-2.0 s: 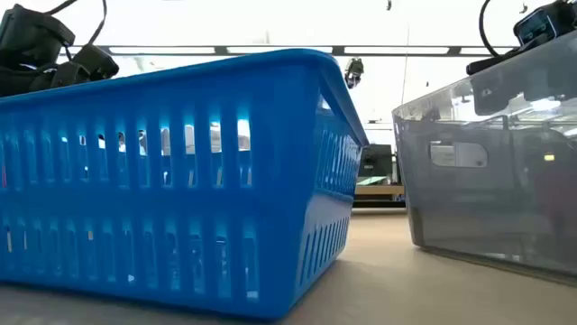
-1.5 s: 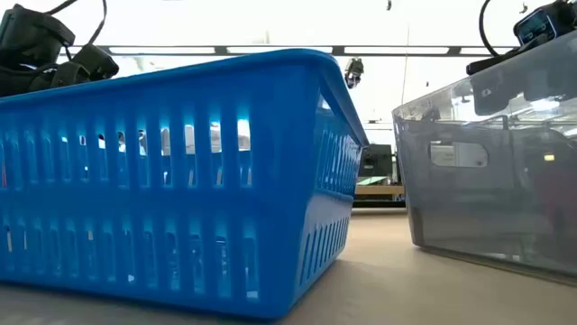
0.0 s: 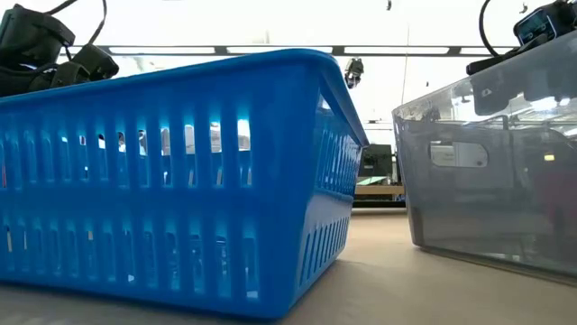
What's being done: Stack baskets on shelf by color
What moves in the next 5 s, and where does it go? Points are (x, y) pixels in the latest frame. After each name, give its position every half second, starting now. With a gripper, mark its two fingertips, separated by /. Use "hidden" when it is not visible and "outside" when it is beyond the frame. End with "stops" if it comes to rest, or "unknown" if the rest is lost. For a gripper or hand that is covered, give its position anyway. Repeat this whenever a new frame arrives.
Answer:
translucent gray bin: (507, 159) (507, 159) (507, 159) (507, 159) (507, 159) (507, 159) (476, 91) (397, 32) (350, 140) (330, 154) (326, 157)
robot's right gripper: (466, 78)/(466, 78) (462, 50)/(462, 50) outside outside outside outside outside (390, 26)/(390, 26) (361, 137)/(361, 137) (342, 153)/(342, 153) (335, 165)/(334, 165)

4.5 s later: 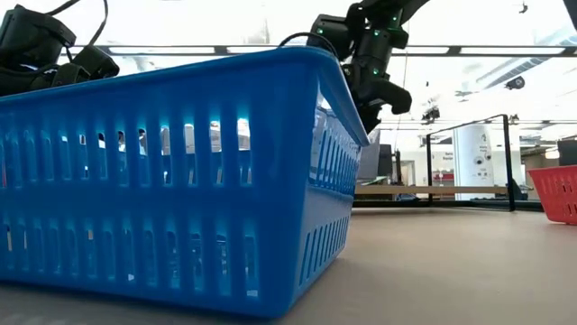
blue slotted basket: hidden hidden hidden hidden hidden hidden hidden hidden hidden (405, 74) (422, 114)
robot's right gripper: (342, 153)/(342, 153) (335, 165)/(334, 165) (354, 160)/(346, 160) (402, 94)/(396, 101) outside outside outside outside outside (406, 77)/(406, 77) (433, 143)/(433, 143)

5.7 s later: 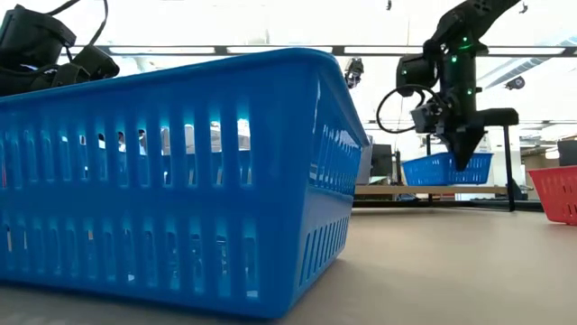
blue slotted basket: (447, 169) (445, 171) (445, 171) (446, 170) (446, 170) (446, 170) (446, 170) (460, 169) (453, 168) stops
robot's right gripper: (461, 169)/(461, 169) (474, 168)/(466, 168) (482, 151)/(471, 152) (444, 155)/(444, 155) (472, 158)/(472, 158) (457, 137)/(457, 137) (483, 159)/(476, 160) (471, 158)/(471, 158) (469, 156)/(469, 156) (476, 157)/(476, 157) (478, 157)/(472, 158)

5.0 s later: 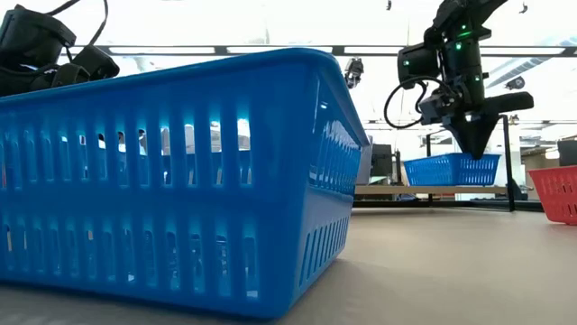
red slotted basket: (570, 195) (570, 195) (570, 195) (571, 188) (575, 166) (575, 194) (548, 154) (487, 113) (403, 105) (396, 139) (395, 150)
robot's right gripper: (478, 157)/(472, 158) (475, 121)/(467, 123) (558, 85)/(551, 88) outside outside outside outside (506, 36)/(505, 36) (421, 87)/(421, 87) (404, 119)/(404, 119) (410, 148)/(410, 148)

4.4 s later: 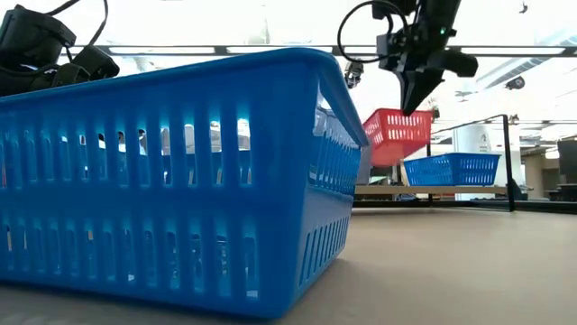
red slotted basket: (396, 137) (395, 148) (395, 158) (395, 169) stops
blue slotted basket: (171, 182) (171, 182) (171, 182) (171, 182) (171, 182) (171, 182) (175, 182) (195, 179) (337, 144) (439, 61) (439, 92)
robot's right gripper: (406, 114)/(406, 114) (408, 144)/(408, 144) (412, 155)/(410, 154) (408, 130)/(402, 128) (406, 102)/(399, 105) (423, 27)/(412, 37) outside/(337, 2) (385, 79)/(320, 84) (420, 31)/(419, 31) (504, 26)/(504, 26) (452, 90)/(452, 90)

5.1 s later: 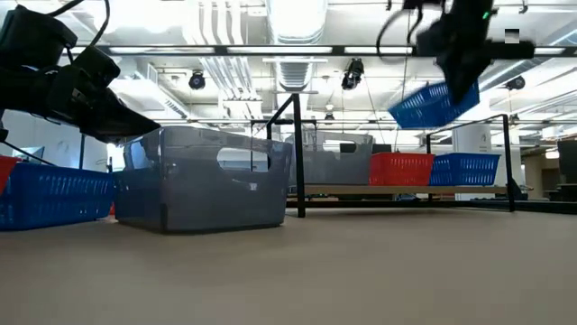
blue slotted basket: (435, 105) (438, 118) (440, 132) (448, 138) (453, 160) (453, 165) stops
translucent gray bin: (204, 180) (204, 180) (204, 180) (204, 180) (204, 180) (204, 180) (204, 180) (204, 180) (220, 174) (294, 121) (332, 5)
robot's right gripper: (455, 104)/(455, 104) (459, 130)/(459, 130) (459, 131)/(459, 131) (464, 135)/(462, 135) (465, 131)/(454, 130) (424, 106)/(419, 110) (351, 19)/(345, 26) (267, 82)/(253, 91) (259, 160)/(252, 160) (406, 65)/(406, 66) outside

